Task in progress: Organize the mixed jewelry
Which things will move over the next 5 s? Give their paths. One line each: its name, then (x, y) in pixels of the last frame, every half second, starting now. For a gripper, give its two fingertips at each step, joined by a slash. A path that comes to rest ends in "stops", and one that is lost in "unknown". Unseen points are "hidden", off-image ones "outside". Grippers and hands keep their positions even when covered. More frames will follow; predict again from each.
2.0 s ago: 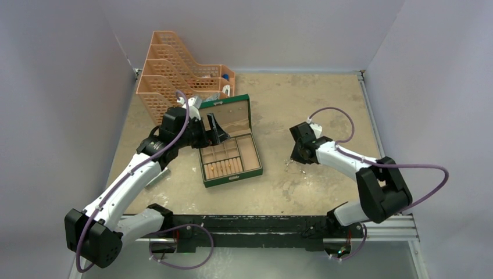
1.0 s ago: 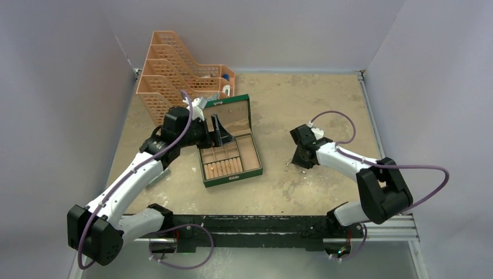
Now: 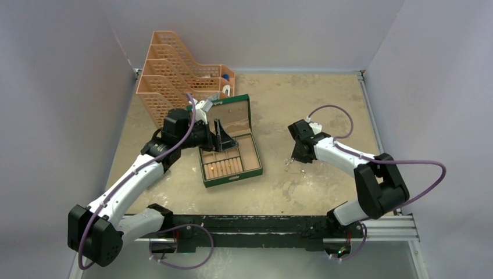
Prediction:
thin silver necklace: (297, 166) (297, 166) (297, 166) (297, 166) (296, 166) (290, 160) (287, 138) (247, 136) (230, 135) (212, 126) (212, 126)
robot's left gripper: (225, 142)/(237, 143) (234, 144)/(247, 148) (234, 144)/(247, 147) (232, 143)/(246, 146) (231, 143)/(245, 146) (230, 142)/(244, 145) (228, 133)/(243, 134) (220, 122)/(236, 122) (198, 134)/(213, 127) (161, 138)/(175, 125) (160, 141)/(174, 127)
robot's right gripper: (299, 159)/(299, 159) (296, 154)/(303, 156) (298, 159)/(306, 163) (298, 166)/(305, 170) (297, 169)/(297, 169) (302, 152)/(302, 152) (292, 126)/(292, 126) (253, 122)/(253, 122) (226, 126)/(226, 126) (212, 119)/(212, 119) (207, 113)/(207, 113)

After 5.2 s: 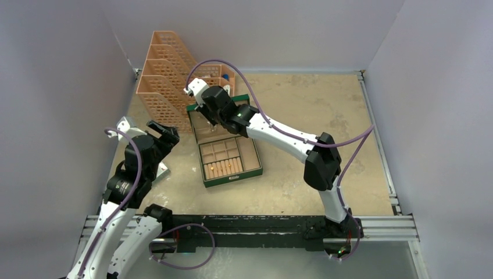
robot's left gripper: (161, 141)/(175, 128) (162, 141)/(176, 127) (164, 140)/(179, 127) (167, 139)/(182, 126) (193, 129)/(209, 124) (204, 124)/(219, 121) (203, 122)/(215, 118) (203, 123)/(215, 120) (209, 122)/(215, 120) stops
robot's right gripper: (209, 111)/(209, 111) (211, 107)/(211, 107) (216, 110)/(216, 110) (212, 111)/(219, 107) (227, 127)/(235, 128) (223, 120)/(229, 126) (227, 120)/(232, 127) (226, 126)/(230, 132) (225, 132)/(225, 132) stops

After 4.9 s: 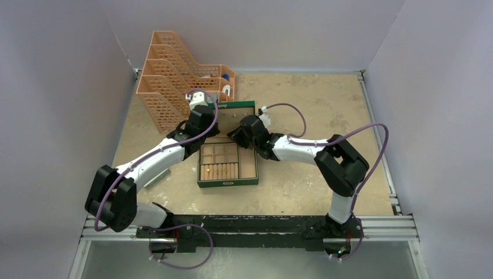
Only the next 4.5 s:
green jewelry box: (226, 144) (226, 144) (226, 144) (226, 144) (226, 153) (226, 161) stops
robot's left gripper: (211, 125)/(215, 124) (212, 125)/(217, 124) (207, 126)/(221, 123) (205, 94)/(222, 90) (201, 109)/(218, 105) (190, 142)/(206, 136) (193, 173)/(205, 164) (197, 176)/(204, 171) (186, 143)/(200, 138) (146, 126)/(171, 122)
robot's right gripper: (228, 134)/(228, 134) (226, 123)/(228, 124) (245, 110)/(257, 116) (243, 90)/(257, 93) (246, 111)/(254, 112) (255, 149)/(263, 148) (248, 169)/(258, 168) (250, 170)/(256, 171) (263, 121)/(275, 122) (322, 100)/(340, 107)

